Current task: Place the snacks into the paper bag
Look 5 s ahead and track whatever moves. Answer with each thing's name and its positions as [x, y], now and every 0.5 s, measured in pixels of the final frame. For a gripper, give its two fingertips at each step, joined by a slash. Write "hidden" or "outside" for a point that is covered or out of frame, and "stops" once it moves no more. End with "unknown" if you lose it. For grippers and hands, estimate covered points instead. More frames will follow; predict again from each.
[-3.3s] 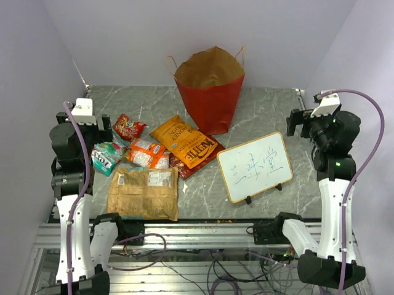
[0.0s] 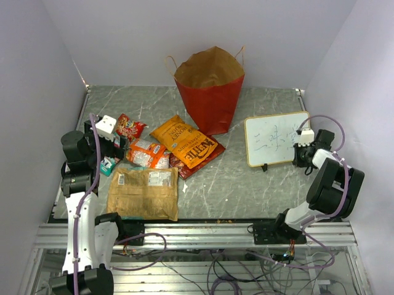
orange Kettle chip bag: [183, 141] [183, 141] [183, 141] [183, 141] [183, 142] [184, 143] [185, 144] [185, 143] [186, 143] [189, 140] [192, 137]
robot's left gripper: [106, 130]/[128, 140] [107, 132]/[128, 142] [109, 132]/[129, 142] [114, 135]/[132, 145] [125, 129]/[141, 140] [135, 133]/[150, 147] [138, 139]/[151, 155] [137, 140]/[151, 156] [137, 140]/[150, 157] [139, 137]/[151, 154] [158, 126]/[168, 146]
robot's right gripper: [296, 163]/[297, 163] [296, 160]/[312, 158] [266, 138]/[280, 131] [219, 141]/[229, 134] [207, 144]/[218, 140] [210, 153]/[213, 152] [218, 164]/[218, 163] [200, 146]/[209, 138] [200, 147]/[202, 145] [202, 145]/[202, 144] [198, 139]/[198, 139]

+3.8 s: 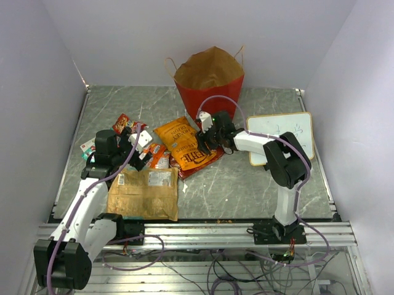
orange Kettle chip bag: [185, 143] [188, 141] [191, 138] [194, 135] [194, 135] [192, 137] [186, 142] [179, 148] [186, 133] [191, 128] [198, 123]
robot's left gripper: [137, 140]/[151, 156] [138, 140]/[150, 157] [150, 129]/[161, 147] [166, 133]/[172, 156] [165, 128]/[171, 150] [174, 136]/[176, 151] [173, 134]/[173, 134] [175, 120]/[175, 120] [181, 108]/[181, 108] [184, 105]/[184, 105] [188, 103]/[188, 103]
robot's right gripper: [198, 149]/[205, 142] [202, 146]/[203, 145] [201, 143]/[201, 143] [194, 126]/[195, 126] [192, 128]/[192, 128] [191, 130]/[191, 130] [194, 133]/[200, 122] [203, 152]/[205, 132] [200, 144]/[205, 126] [199, 145]/[204, 129] [206, 131]/[208, 128]

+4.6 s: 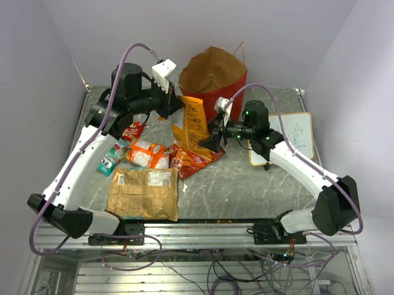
orange Kettle chip bag: [193, 127] [200, 122] [213, 108] [237, 89] [247, 76] [235, 62] [214, 55] [201, 57] [208, 70] [210, 82] [211, 86]
red paper bag: [213, 89] [213, 89] [213, 89] [213, 89] [213, 90] [209, 91] [206, 97] [204, 102] [209, 104] [216, 107] [216, 108]
robot's left gripper: [186, 104]/[186, 104] [187, 102]/[188, 103] [168, 80]/[184, 89] [177, 73]/[190, 86] [195, 84]/[199, 101] [205, 107]/[205, 107] [215, 121]/[215, 121] [213, 119]/[213, 119] [211, 118]/[211, 118] [209, 113]/[212, 121] [183, 74]/[197, 87]
robot's right gripper: [198, 143]/[203, 128] [209, 128]/[209, 127] [229, 117]/[230, 117] [255, 98]/[256, 98] [266, 92]/[266, 92] [259, 74]/[259, 74] [233, 64]/[234, 64] [218, 70]/[218, 70] [226, 77]/[226, 77] [225, 90]/[226, 89] [225, 91]/[225, 91]

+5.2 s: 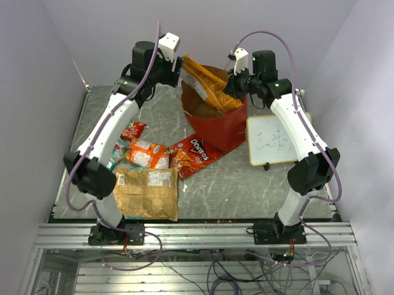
orange Kettle chip bag: [211, 86] [211, 85] [211, 87] [212, 92] [210, 97] [208, 103] [203, 110] stops
robot's left gripper: [165, 66]/[182, 74] [172, 83]/[187, 88] [178, 86]/[186, 87] [174, 89]/[176, 89] [165, 85]/[172, 86] [160, 84]/[168, 87] [155, 87]/[165, 91] [154, 113]/[165, 124] [150, 142]/[157, 155] [132, 161]/[135, 175] [133, 168]/[134, 179]
robot's right gripper: [224, 91]/[225, 91] [225, 90]/[225, 90] [227, 92]/[228, 92] [230, 95]/[230, 95] [227, 98]/[228, 98] [222, 104]/[223, 103] [221, 105]/[224, 101] [218, 97]/[227, 90] [223, 105]/[231, 98] [222, 113]/[230, 105] [225, 116]/[233, 107]

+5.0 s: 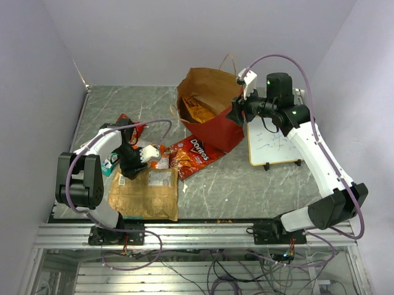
large tan snack bag: [143, 194] [140, 189] [153, 164] [157, 163] [159, 161] [168, 129] [181, 74] [206, 68] [214, 75] [214, 85] [210, 101]
robot's left gripper: [133, 170]/[134, 179] [133, 168]/[133, 168] [154, 145]/[154, 145] [163, 144]/[163, 144] [164, 140]/[164, 145] [143, 112]/[151, 134] [121, 95]/[138, 118] [128, 97]/[143, 119] [131, 100]/[146, 120] [133, 101]/[147, 121] [134, 105]/[148, 124]
robot's right gripper: [226, 115]/[234, 107] [222, 117]/[228, 109] [192, 133]/[193, 115] [182, 155]/[179, 136] [180, 152]/[180, 151] [189, 135]/[188, 134] [203, 84]/[203, 83] [213, 77]/[213, 76] [219, 80]/[219, 80] [218, 88]/[218, 88] [213, 107]/[213, 107]

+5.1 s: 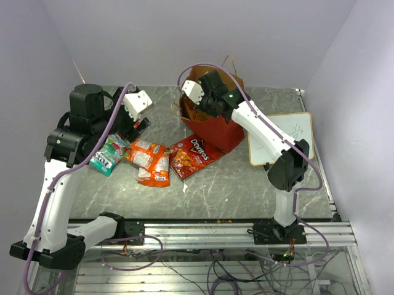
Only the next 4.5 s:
large tan snack bag: [209, 105] [208, 103] [210, 101] [212, 99] stops
red Doritos bag: [196, 154] [196, 154] [196, 154] [196, 154] [196, 154] [196, 154] [196, 154] [197, 155] [198, 157] [201, 170]
robot's left gripper: [135, 106]/[148, 125] [138, 110]/[150, 128] [138, 111]/[150, 128] [138, 113]/[151, 130] [143, 131]/[156, 148] [164, 145]/[172, 162] [178, 155]/[184, 167] [182, 168]/[184, 179] [186, 182]/[185, 192] [181, 195]/[178, 205]
robot's right gripper: [212, 109]/[212, 108] [215, 110]/[219, 104] [220, 103]/[227, 94] [224, 101]/[233, 92] [221, 91]/[233, 81] [230, 103]/[242, 93] [248, 100]/[263, 88] [251, 102]/[266, 91] [254, 101]/[269, 90] [256, 99]/[272, 89]

